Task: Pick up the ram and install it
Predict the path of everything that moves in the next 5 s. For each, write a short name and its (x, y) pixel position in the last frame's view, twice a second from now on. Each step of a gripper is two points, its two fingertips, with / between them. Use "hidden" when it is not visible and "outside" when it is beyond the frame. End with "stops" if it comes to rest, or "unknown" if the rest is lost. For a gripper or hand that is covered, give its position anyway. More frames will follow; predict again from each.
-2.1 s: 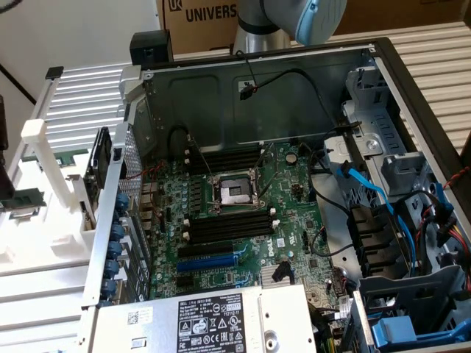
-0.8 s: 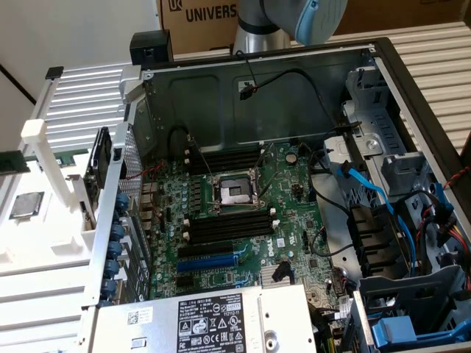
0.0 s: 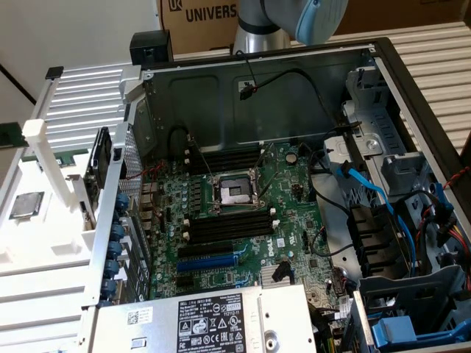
green RAM stick: (1, 136) (2, 128) (4, 122) (7, 117) (10, 113) (13, 108) (19, 106) (36, 103) (55, 100) (83, 96) (126, 90)
black robot gripper: outside outside outside outside outside (21, 102)/(21, 98) (28, 101)/(28, 97) (46, 98)/(47, 93) (67, 94)/(67, 90) (95, 90)/(96, 85) (139, 84)/(140, 79)

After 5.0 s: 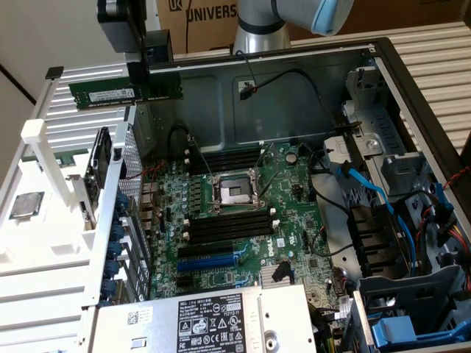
green RAM stick: (126, 90) (147, 89) (167, 88) (187, 88) (206, 88) (217, 93) (218, 99) (218, 101) stops
black robot gripper: (139, 84)/(140, 79) (161, 82)/(161, 77) (182, 81)/(182, 76) (201, 82)/(202, 77) (221, 83)/(221, 78) (232, 88)/(232, 83) (232, 94)/(232, 89) (233, 96)/(233, 92) stops

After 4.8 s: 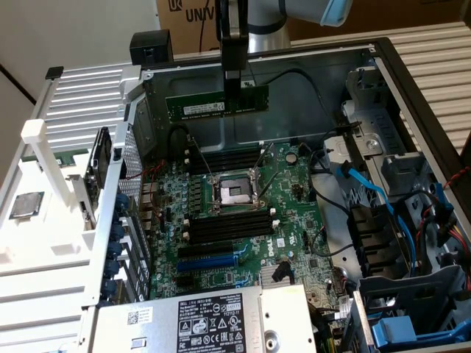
green RAM stick: (218, 104) (218, 106) (217, 108) (217, 111) (218, 115) (218, 119) (219, 124) (219, 126) (219, 130) (220, 135) (222, 143)
black robot gripper: (232, 99)/(232, 94) (232, 101)/(232, 97) (231, 104)/(231, 99) (231, 106)/(231, 102) (232, 110)/(232, 106) (232, 115)/(232, 110) (233, 119)/(233, 115) (233, 122)/(233, 118) (233, 126)/(233, 122) (233, 132)/(233, 127) (235, 140)/(235, 135)

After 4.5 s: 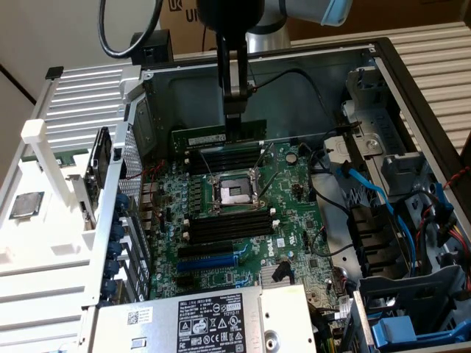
green RAM stick: (220, 135) (222, 143) (224, 151) (226, 159) (227, 163) (227, 166) (228, 171) (229, 178) (229, 184) (230, 191) (230, 200)
black robot gripper: (233, 132)/(233, 127) (235, 140)/(235, 135) (237, 148)/(237, 143) (239, 156)/(239, 152) (240, 159)/(240, 155) (240, 163)/(240, 158) (240, 168)/(240, 164) (241, 176)/(241, 171) (241, 182)/(241, 177) (242, 188)/(242, 184) (243, 198)/(243, 193)

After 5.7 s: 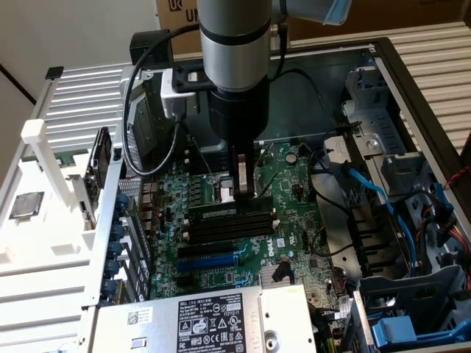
black robot gripper: (243, 207)/(243, 202) (243, 208)/(243, 204) (243, 210)/(243, 205) (243, 211)/(243, 207) (242, 213)/(242, 209) stops

